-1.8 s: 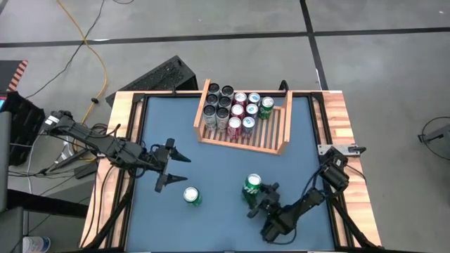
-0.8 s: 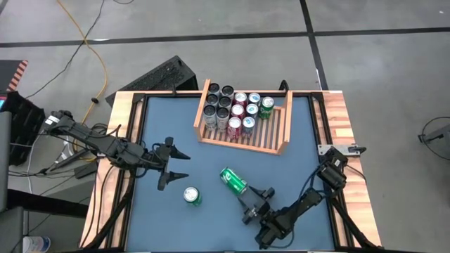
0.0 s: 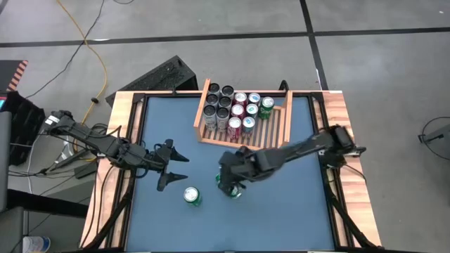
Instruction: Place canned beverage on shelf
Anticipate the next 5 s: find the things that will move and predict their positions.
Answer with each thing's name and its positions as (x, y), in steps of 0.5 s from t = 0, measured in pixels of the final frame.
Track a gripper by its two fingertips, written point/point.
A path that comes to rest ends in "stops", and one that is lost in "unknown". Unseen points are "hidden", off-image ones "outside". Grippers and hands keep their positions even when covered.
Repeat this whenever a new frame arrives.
green soda can: (229, 186) (231, 185) (233, 185) (223, 174) (244, 186) (243, 182) (242, 178) (243, 180) (245, 187) (244, 193) (245, 191)
robot's left gripper: (189, 162)/(188, 177) (189, 162)/(188, 177) (189, 161)/(188, 176) (189, 161)/(188, 176) (189, 157)/(189, 172) (189, 153)/(190, 168) (189, 150)/(190, 165) (189, 151)/(190, 166) (189, 152)/(190, 167) stops
robot's right gripper: (221, 178)/(229, 164) (223, 188)/(230, 174) (224, 185)/(230, 173) (217, 177)/(228, 166) (238, 187)/(249, 177) (239, 183)/(249, 174) (236, 173)/(247, 165) (236, 176)/(247, 168) (236, 184)/(247, 175) (235, 197)/(247, 183) (242, 196)/(255, 181)

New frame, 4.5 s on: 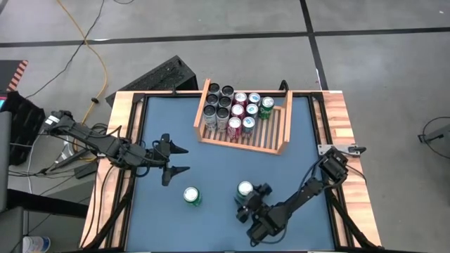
robot's right gripper: (235, 197)/(247, 183) (242, 196)/(255, 181) (244, 200)/(254, 181) (245, 198)/(253, 179) (253, 194)/(260, 174) (255, 200)/(262, 183) (251, 188)/(261, 174) (252, 195)/(264, 183) (241, 205)/(251, 192) (238, 194)/(249, 182) (241, 195)/(251, 182)

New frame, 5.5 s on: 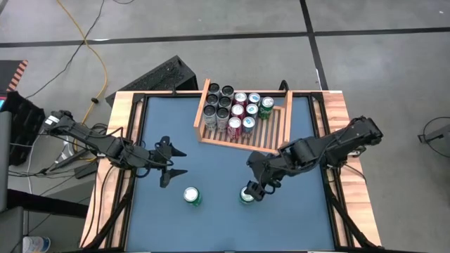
robot's right gripper: (244, 193)/(254, 178) (240, 205)/(249, 186) (240, 206)/(250, 187) (245, 203)/(255, 185) (245, 200)/(256, 183) (245, 198)/(255, 182) (243, 198)/(254, 183) (243, 199)/(250, 187) (243, 208)/(240, 193) (241, 209)/(238, 195) (255, 184)/(250, 171)

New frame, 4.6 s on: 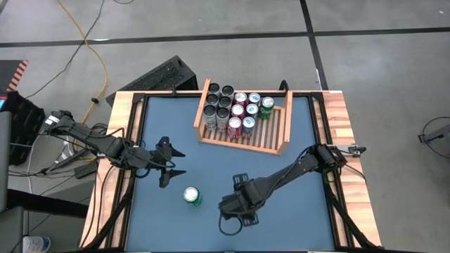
robot's left gripper: (186, 157)/(186, 171) (186, 153)/(188, 168) (189, 152)/(189, 168) (189, 149)/(190, 164) (189, 146)/(191, 161) (189, 146)/(191, 162) (189, 146)/(191, 161) stops
robot's right gripper: (244, 206)/(241, 191) (257, 179)/(251, 165) (270, 148)/(264, 135) (273, 133)/(266, 122) (273, 128)/(265, 118) (269, 127)/(261, 117) (271, 131)/(263, 122) (270, 125)/(261, 116) (269, 125)/(261, 116) (269, 125)/(260, 115) (267, 124)/(258, 112)

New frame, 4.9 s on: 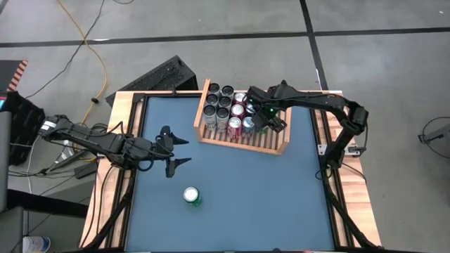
robot's left gripper: (189, 143)/(192, 158) (189, 143)/(192, 158) (189, 143)/(192, 158) (192, 144)/(193, 159) (192, 144)/(193, 158) (191, 144)/(193, 159) (191, 144)/(192, 159) (191, 144)/(192, 159) (189, 171)/(182, 186) (194, 183)/(187, 199) (196, 187)/(190, 203)
robot's right gripper: (268, 125)/(258, 113) (270, 122)/(261, 109) (271, 124)/(263, 109) (262, 122)/(264, 106) (274, 107)/(277, 95) (275, 110)/(278, 99) (272, 107)/(274, 96) (274, 103)/(277, 92) (261, 124)/(263, 111) (255, 142)/(256, 128) (258, 149)/(258, 136)

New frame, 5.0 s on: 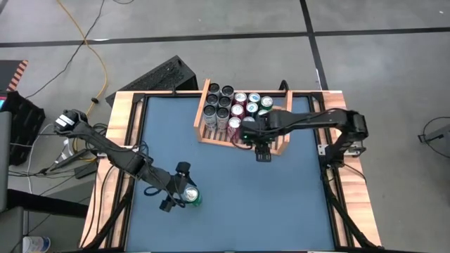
green soda can: (193, 197) (193, 197) (195, 195) (198, 193) (200, 192) (203, 190) (207, 188) stops
robot's left gripper: (196, 187)/(190, 203) (196, 187)/(191, 202) (195, 192)/(186, 204) (198, 184)/(189, 193) (208, 191)/(197, 198) (212, 193)/(199, 197) (211, 186)/(198, 190) (217, 187)/(205, 191) (219, 189)/(207, 194) (222, 183)/(206, 193) (208, 176)/(191, 189)
robot's right gripper: (258, 149)/(258, 136) (259, 150)/(259, 137) (258, 153)/(257, 140) (252, 160)/(250, 146) (248, 162)/(246, 146) (250, 170)/(248, 155) (252, 172)/(250, 157) (252, 172)/(250, 157) (252, 173)/(250, 157) (252, 174)/(251, 159) (243, 175)/(240, 159)

